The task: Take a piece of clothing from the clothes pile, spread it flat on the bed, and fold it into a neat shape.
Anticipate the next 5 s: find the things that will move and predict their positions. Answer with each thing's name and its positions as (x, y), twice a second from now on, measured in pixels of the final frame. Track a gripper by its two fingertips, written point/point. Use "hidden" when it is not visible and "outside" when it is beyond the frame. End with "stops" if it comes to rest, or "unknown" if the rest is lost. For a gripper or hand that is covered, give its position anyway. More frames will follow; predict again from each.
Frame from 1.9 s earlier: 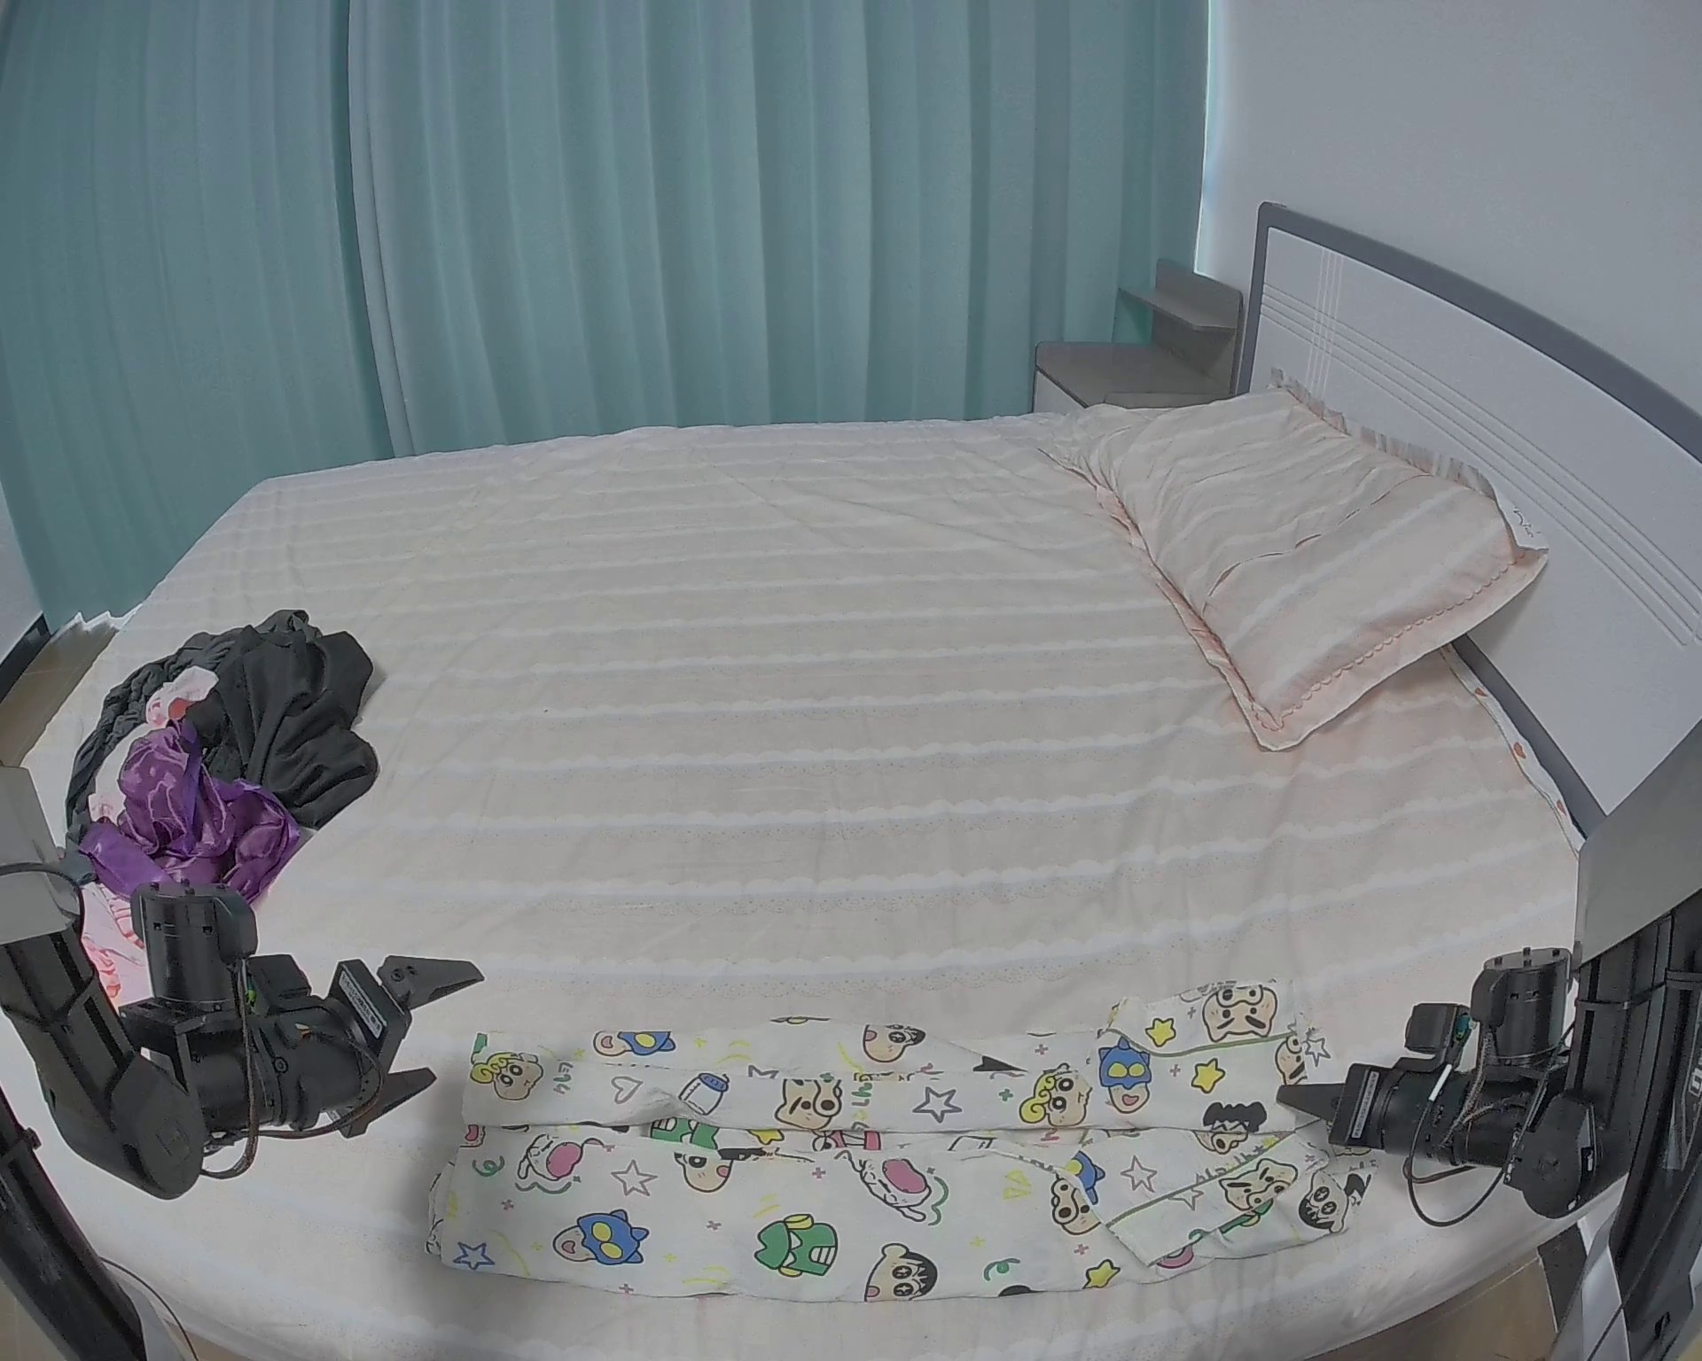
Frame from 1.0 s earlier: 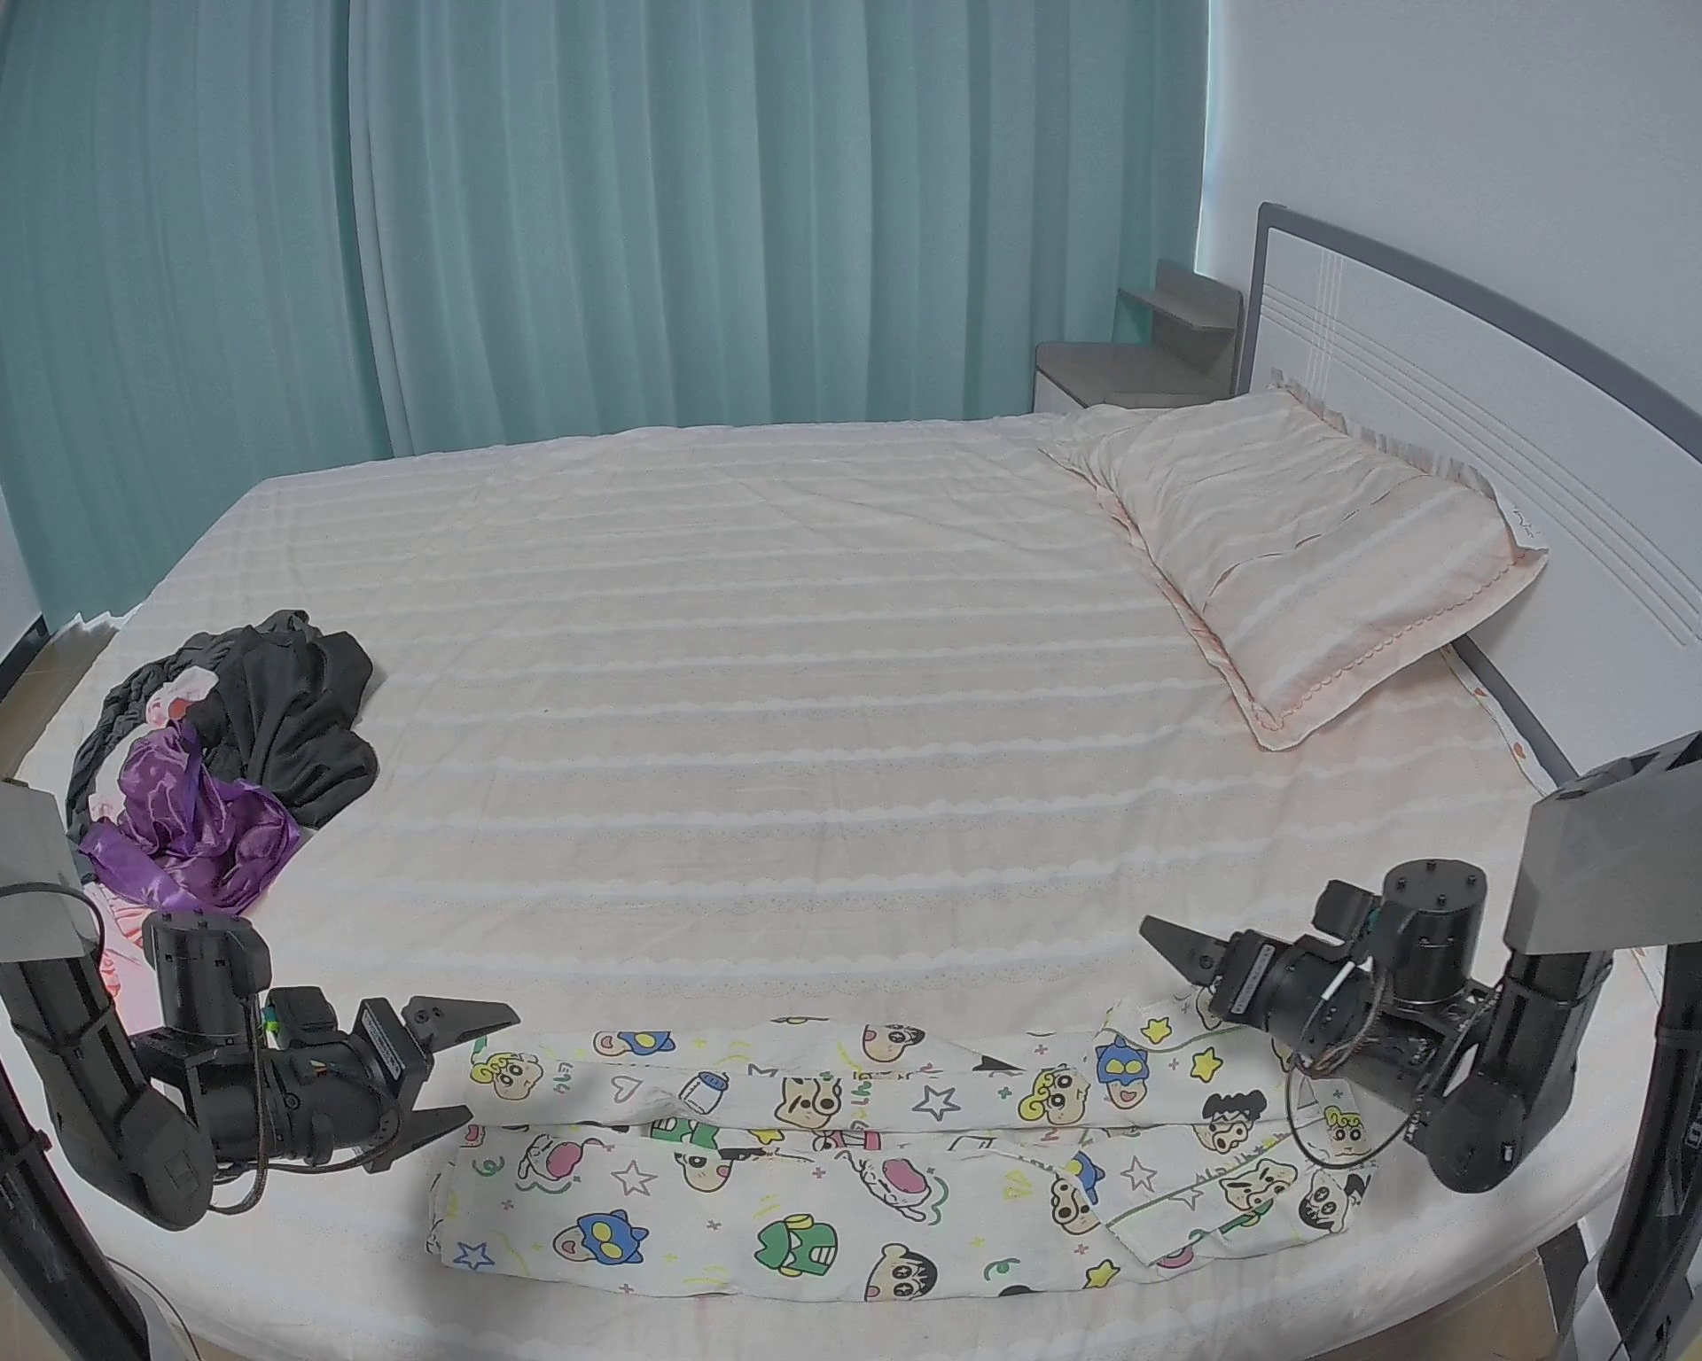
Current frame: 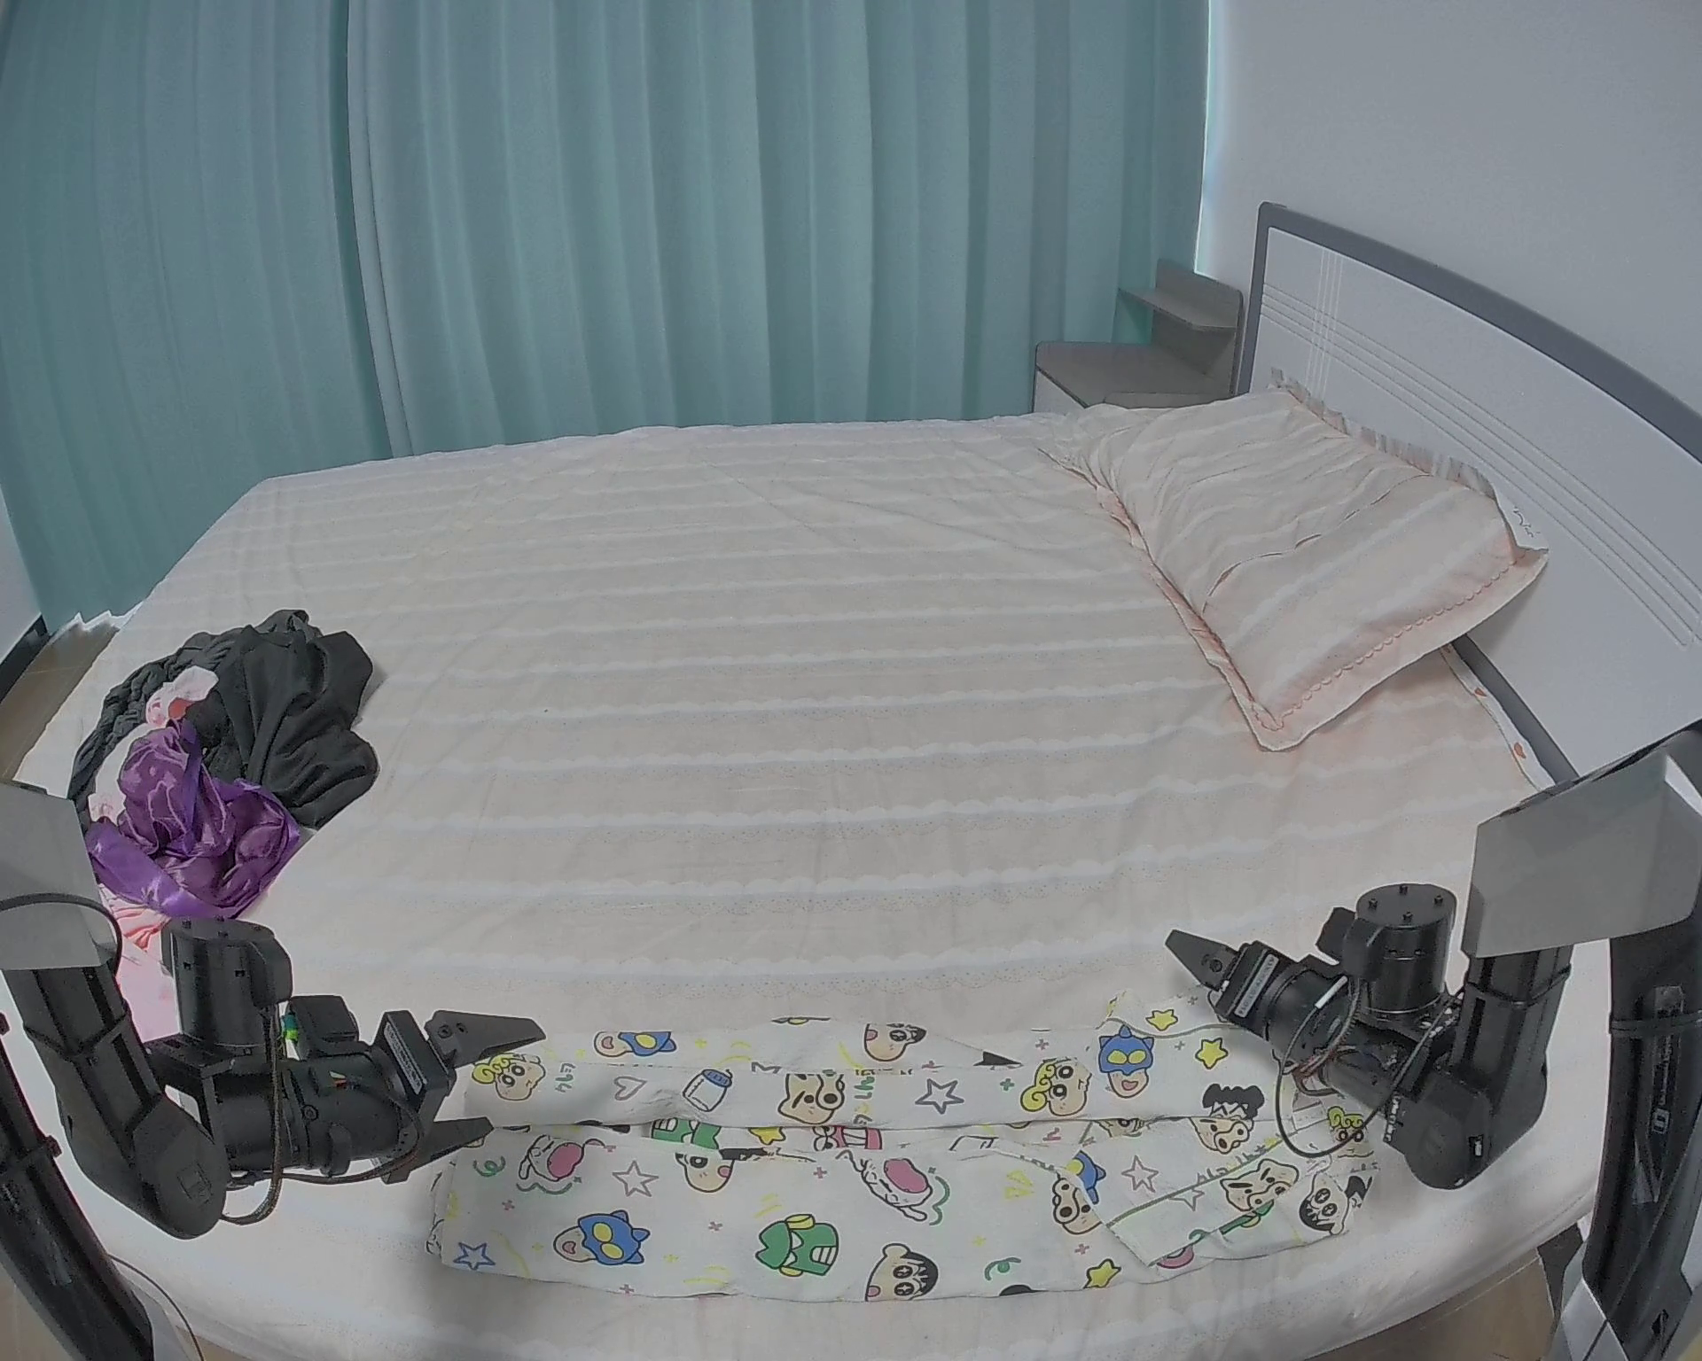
white cartoon-print garment: (910, 1154) (907, 1105) (941, 1094) (984, 1092) (1026, 1090) stops
robot's left gripper: (488, 1120)/(537, 1033) (505, 1141)/(556, 1054) (505, 1124)/(555, 1031) (506, 1127)/(557, 1035) (540, 1056)/(615, 976) (641, 1003)/(745, 946) (647, 1033)/(754, 984) (640, 1050)/(750, 1006) (683, 1016)/(694, 1011) (670, 956)/(675, 954) (650, 960)/(655, 958)
robot's right gripper: (1177, 938)/(1257, 982) (1189, 988)/(1267, 1038) (1187, 989)/(1266, 1038) (1194, 970)/(1272, 1021) (1224, 937)/(1292, 1000) (1216, 984)/(1283, 1047) (1217, 986)/(1285, 1048) (1217, 988)/(1285, 1051) (1217, 989)/(1285, 1051) (1218, 989)/(1286, 1051) (1272, 966)/(1344, 1027)

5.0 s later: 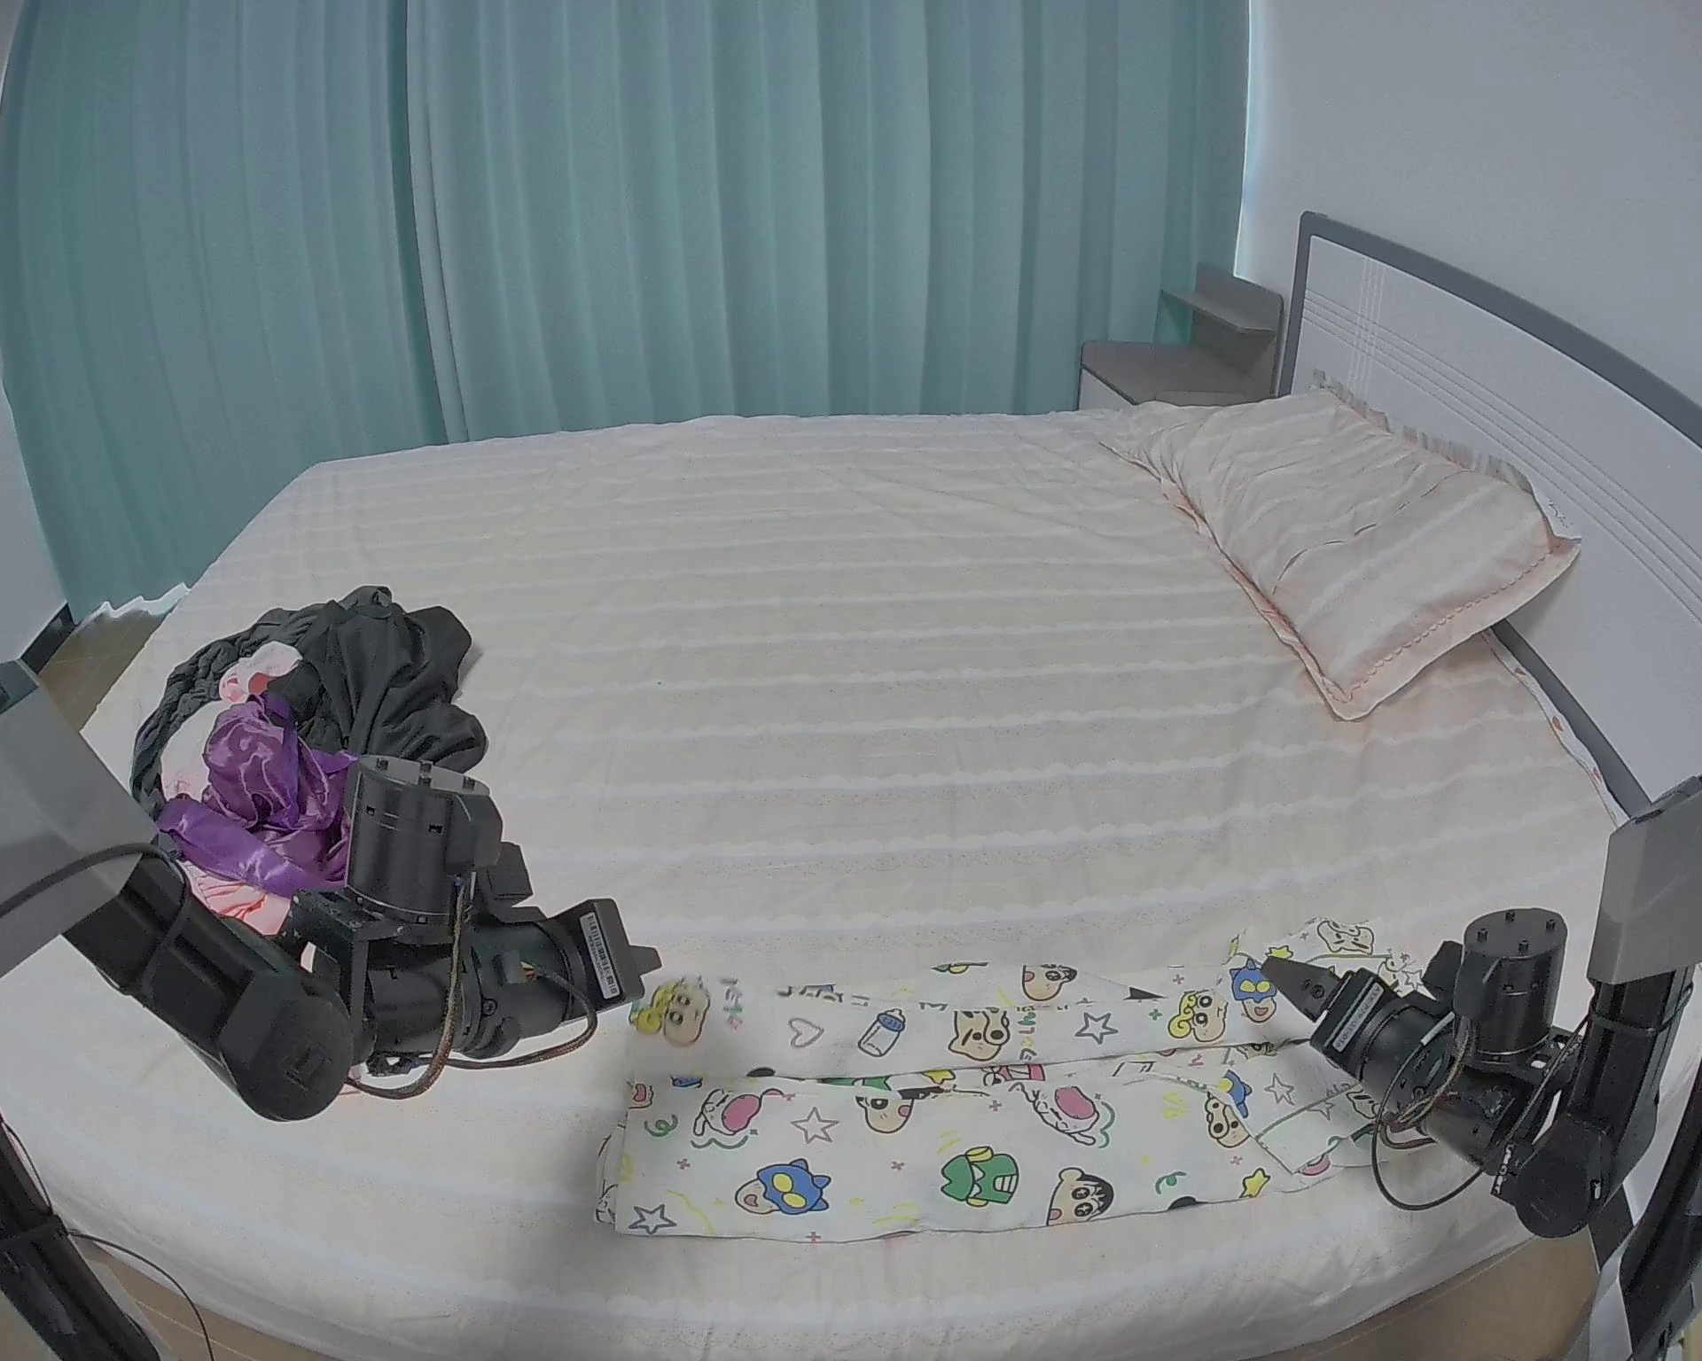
robot's left gripper: (650, 960)/(655, 958) (648, 972)/(654, 970) (648, 991)/(653, 989) (647, 1000)/(652, 998) (645, 999)/(651, 998) (644, 1006)/(649, 1005) (650, 1038)/(655, 1036) (669, 1012)/(674, 1010) (655, 1000)/(660, 998) (667, 1024)/(672, 1022) (699, 1081)/(703, 1080)
robot's right gripper: (1272, 966)/(1344, 1027) (1296, 1001)/(1377, 1054) (1311, 976)/(1383, 1037) (1309, 983)/(1379, 1045) (1324, 982)/(1375, 1029) (1365, 997)/(1368, 1000) (1384, 989)/(1388, 992) (1342, 974)/(1411, 1029) (1328, 979)/(1403, 1036) stops

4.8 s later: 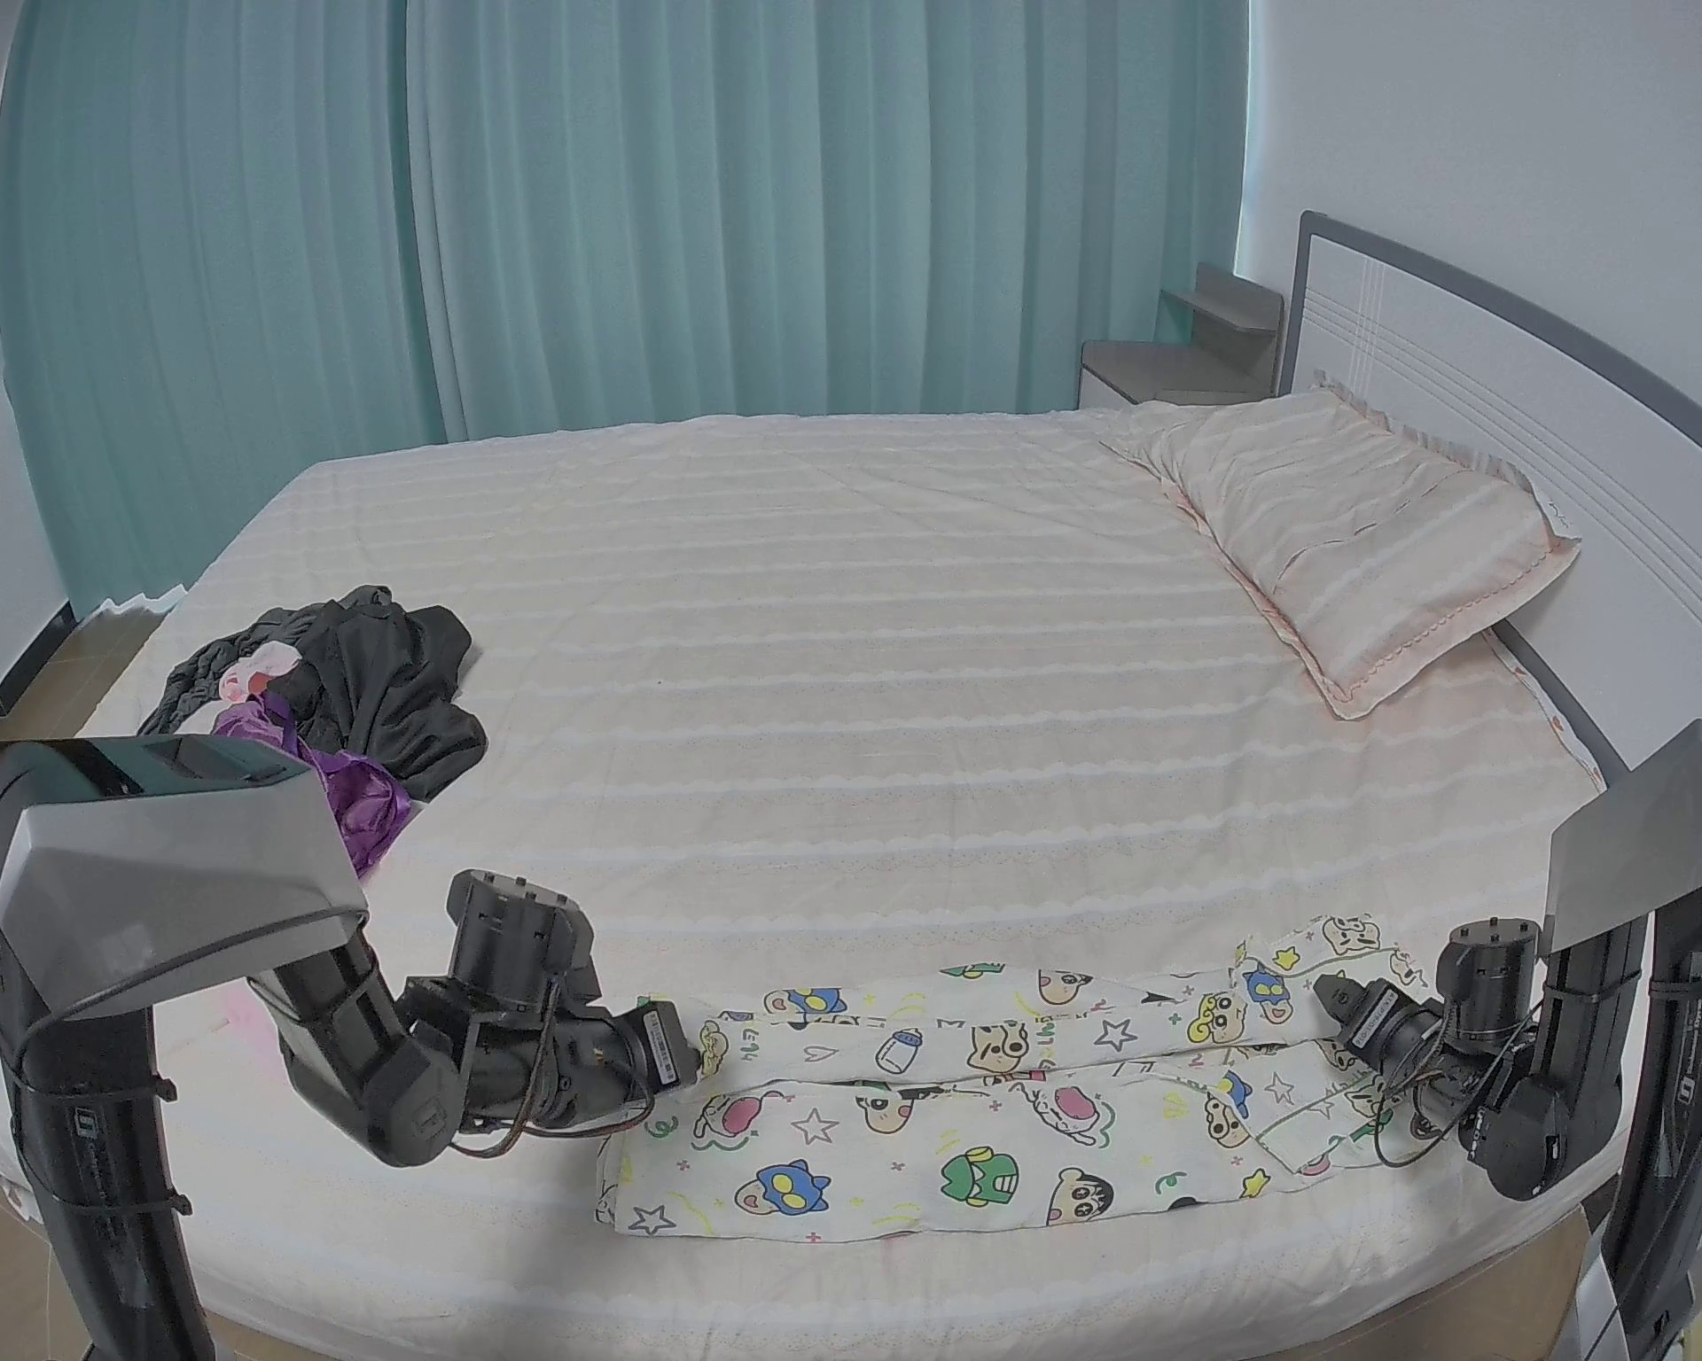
robot's left gripper: (698, 1059)/(703, 1057) (675, 1143)/(679, 1143) (642, 1185)/(647, 1186) (585, 1151)/(651, 1156) (634, 1053)/(732, 1020) (672, 1080)/(780, 1060) (713, 1093)/(725, 1094) (700, 1086)/(704, 1086) (699, 1084)/(704, 1085) (683, 1041)/(687, 1042) (678, 953)/(683, 953)
robot's right gripper: (1323, 984)/(1399, 1040) (1322, 985)/(1398, 1041) (1322, 985)/(1397, 1041) (1322, 986)/(1399, 1042) (1319, 988)/(1395, 1043) (1318, 989)/(1395, 1044) (1332, 981)/(1409, 1035) (1323, 984)/(1395, 1042) (1319, 961)/(1385, 1025) (1364, 972)/(1367, 975) (1373, 917)/(1376, 921)

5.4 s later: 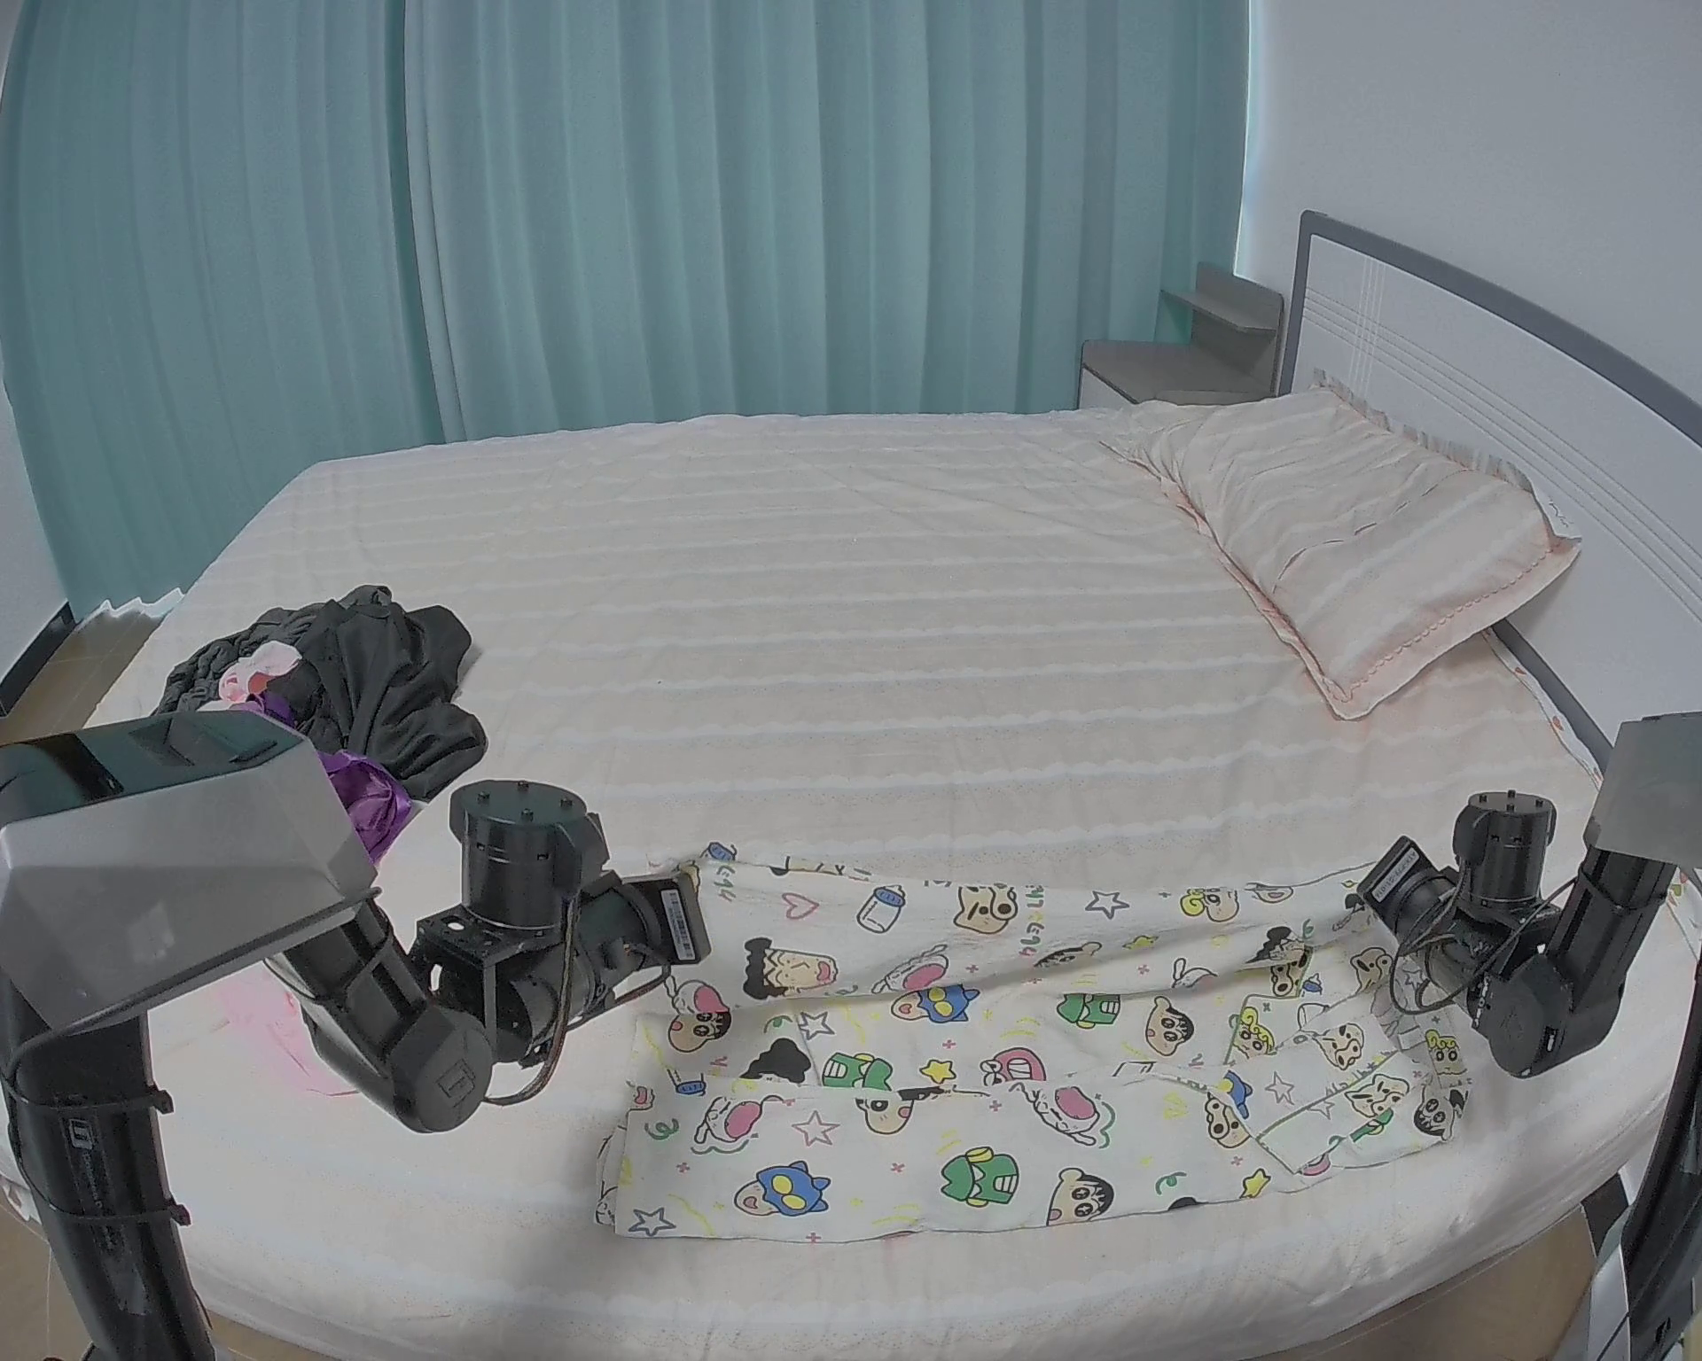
white cartoon-print garment: (1026, 1042) (1024, 1015) (1023, 1007) (1022, 1008) (1024, 1015) (1025, 1040) (1026, 1065) (1027, 1085) stops
robot's left gripper: (671, 879)/(676, 879) (670, 825)/(674, 825) (663, 819)/(668, 818) (665, 823)/(669, 822) (649, 840)/(654, 839) (643, 897)/(648, 897) (637, 983)/(642, 983) (651, 1062)/(657, 1063) (645, 1071)/(650, 1071) (588, 1067)/(706, 1081) (548, 1014)/(674, 1012)
robot's right gripper: (1380, 876)/(1382, 879) (1369, 822)/(1372, 826) (1364, 800)/(1367, 804) (1346, 788)/(1349, 792) (1367, 817)/(1370, 820) (1390, 874)/(1393, 877) (1373, 949)/(1377, 951) (1368, 1041)/(1372, 1044) (1375, 1053)/(1379, 1056) (1368, 1013)/(1415, 1041) (1387, 981)/(1459, 1031)

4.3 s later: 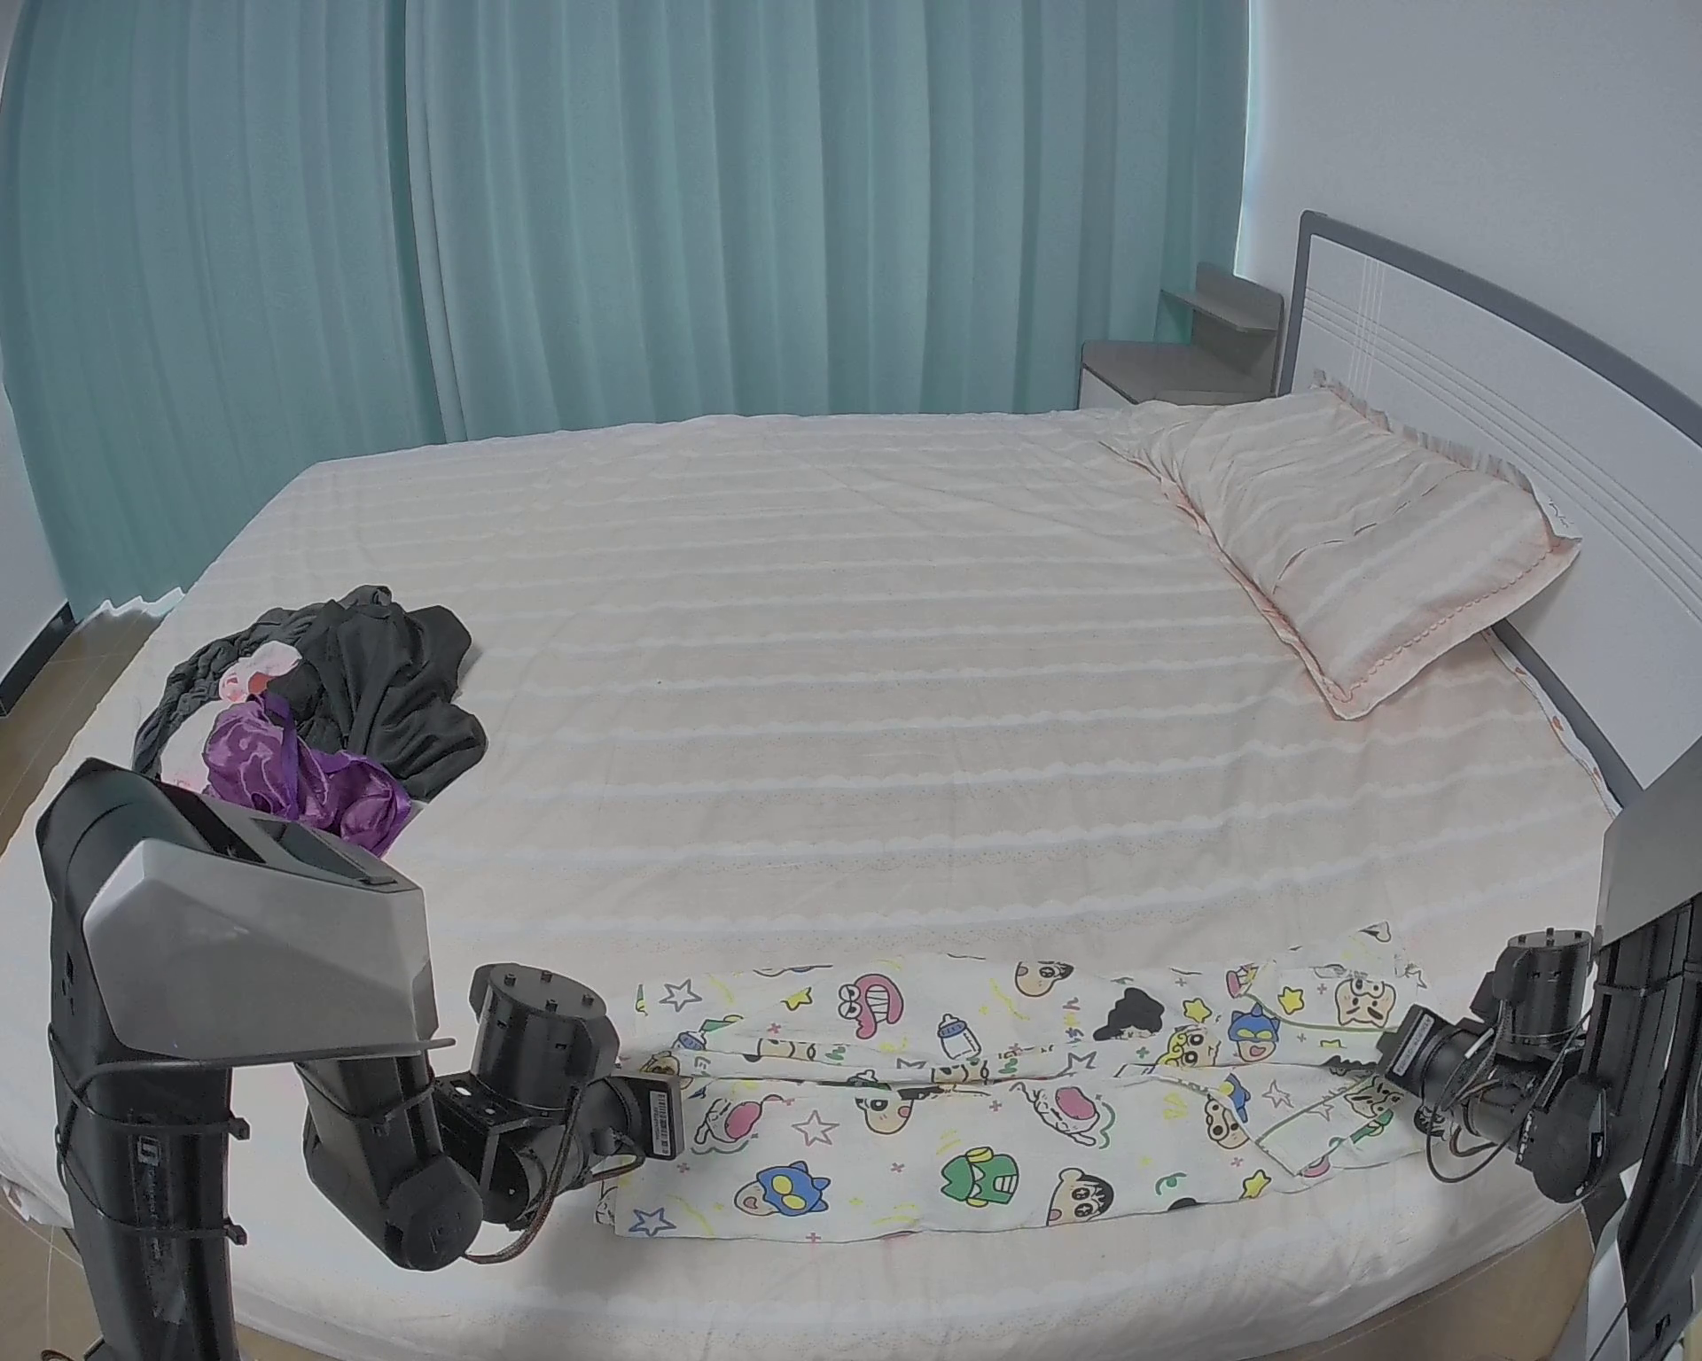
white cartoon-print garment: (1029, 1085) (1029, 1085) (1029, 1085) (1029, 1085) (1029, 1085) (1029, 1085) (1029, 1085) (1029, 1085) (1027, 1086) (976, 1081) (855, 1067)
robot's left gripper: (631, 1069)/(662, 1073) (564, 1048)/(693, 1059) (565, 1004)/(677, 972) (608, 1095)/(730, 1082) (629, 1083)/(755, 1074) (587, 998)/(712, 973) (616, 1056)/(741, 1041) (635, 1101)/(762, 1094) (680, 1092)/(733, 1088) (665, 1067)/(673, 1065) (534, 1002)/(541, 999)
robot's right gripper: (1386, 1040)/(1391, 1043) (1369, 997)/(1443, 1044) (1410, 937)/(1466, 1009) (1409, 913)/(1456, 993) stops

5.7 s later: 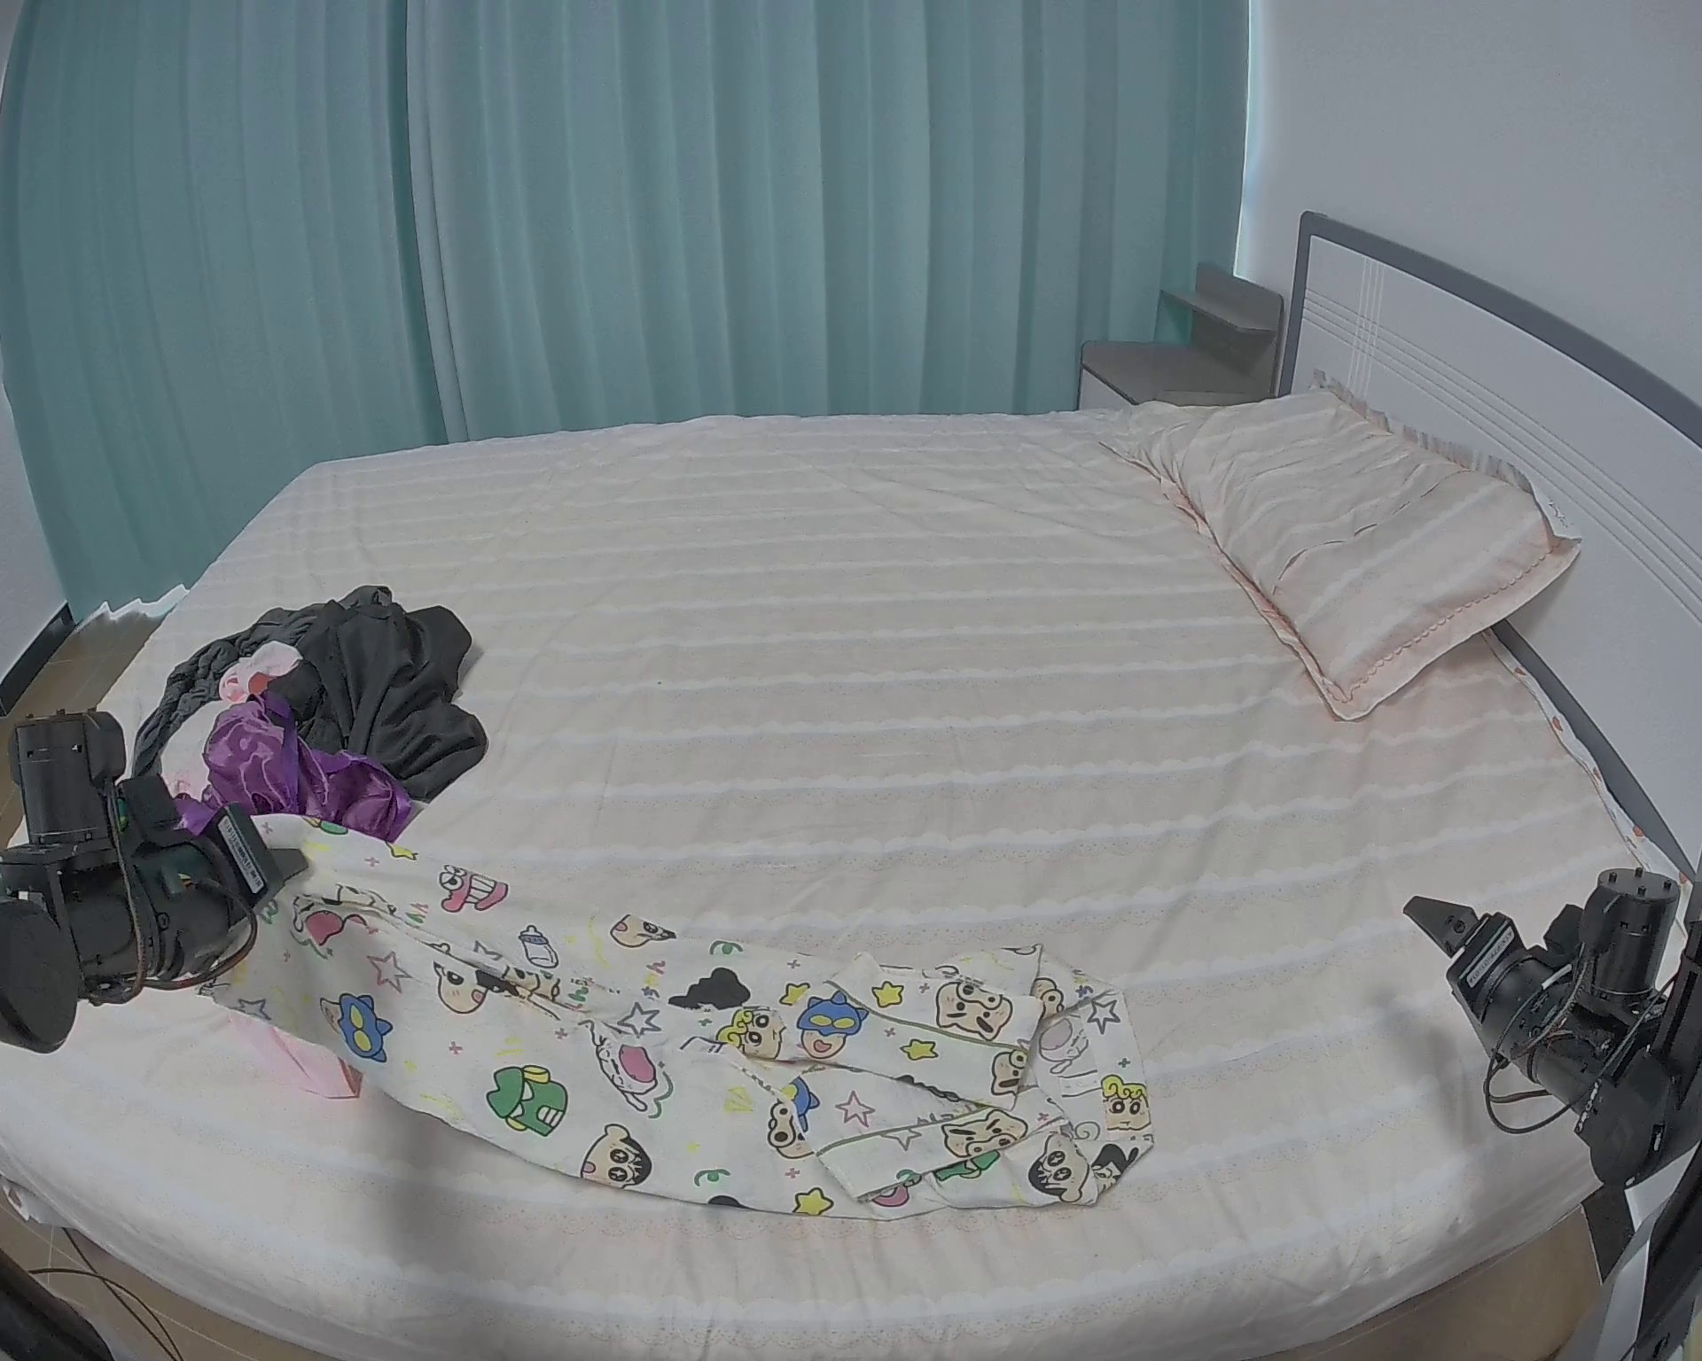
white cartoon-print garment: (686, 1047) (790, 1037) (881, 1033) (908, 1055) (920, 1072) (920, 1072) (921, 1049) (938, 1037) (1013, 1041) (1077, 1048) (1077, 1053)
robot's left gripper: (300, 867)/(305, 862) (576, 850)/(585, 847) (929, 838)/(939, 835) (1009, 858)/(1029, 853) (942, 907)/(1100, 871) (745, 1011)/(897, 958) (613, 1082)/(733, 999) (591, 1084)/(704, 998) (589, 1091)/(701, 1006) stops
robot's right gripper: (1414, 907)/(1459, 988) (1413, 908)/(1459, 989) (1406, 917)/(1454, 997) (1402, 922)/(1450, 1000) (1402, 922)/(1450, 1001) (1379, 927)/(1430, 1003) (1239, 953)/(1315, 1012) (1216, 982)/(1298, 1036) (1114, 1024)/(1217, 1062) (1070, 1059)/(1180, 1089) (1118, 1042)/(1224, 1080)

